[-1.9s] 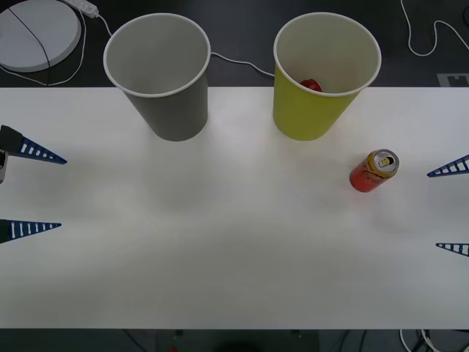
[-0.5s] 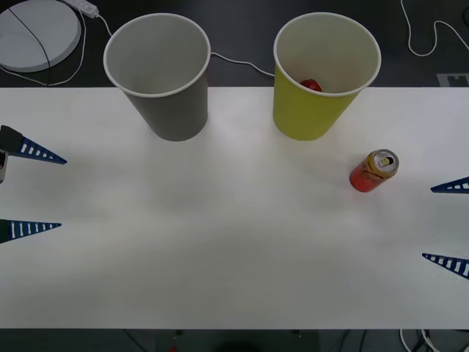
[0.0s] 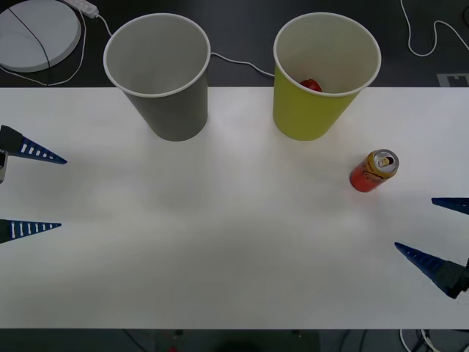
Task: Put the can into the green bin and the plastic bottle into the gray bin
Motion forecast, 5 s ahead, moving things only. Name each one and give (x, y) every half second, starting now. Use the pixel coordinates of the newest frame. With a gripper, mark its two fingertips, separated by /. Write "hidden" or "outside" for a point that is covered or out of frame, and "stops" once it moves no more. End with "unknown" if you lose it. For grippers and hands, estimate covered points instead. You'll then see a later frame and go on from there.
robot's right gripper: (400, 245)/(433, 202) (403, 234)/(450, 208) (404, 231)/(455, 218) (393, 230)/(439, 217) (377, 221)/(421, 208) (365, 204)/(407, 193) (359, 191)/(401, 180) (354, 179)/(396, 170) (348, 169)/(391, 161) (345, 163)/(387, 156) (359, 161)/(374, 158)

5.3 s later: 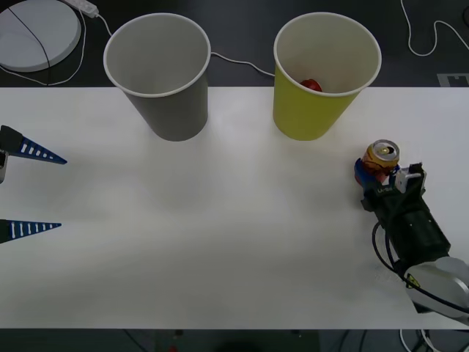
red and gold Coca-Cola can: (377, 164) (384, 166) (394, 171) (409, 179) (429, 185) (450, 171) (454, 125) (459, 79) (437, 48) (393, 33) (354, 23)
robot's right gripper: (363, 160)/(373, 158) (368, 163)/(379, 159) (376, 170)/(386, 165) (389, 183)/(398, 176) (407, 193)/(417, 186) (432, 183)/(442, 174) (443, 145)/(452, 135) (444, 96)/(454, 86) (418, 68)/(427, 58) (376, 52)/(385, 43) (342, 40)/(350, 31)

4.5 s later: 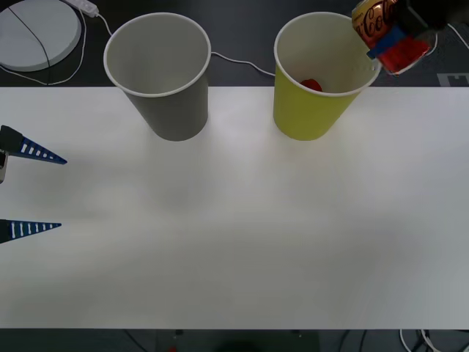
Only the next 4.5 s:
red and gold Coca-Cola can: (391, 32) (353, 26) (340, 61) (329, 90) stops
robot's right gripper: (374, 51)/(382, 42) (340, 40)/(349, 31) (325, 51)/(348, 24) (333, 44)/(362, 8) (370, 34)/outside (408, 73)/(427, 22) (434, 135)/(437, 76) (445, 188)/(437, 127) (437, 209)/(431, 151) (428, 212)/(424, 155)

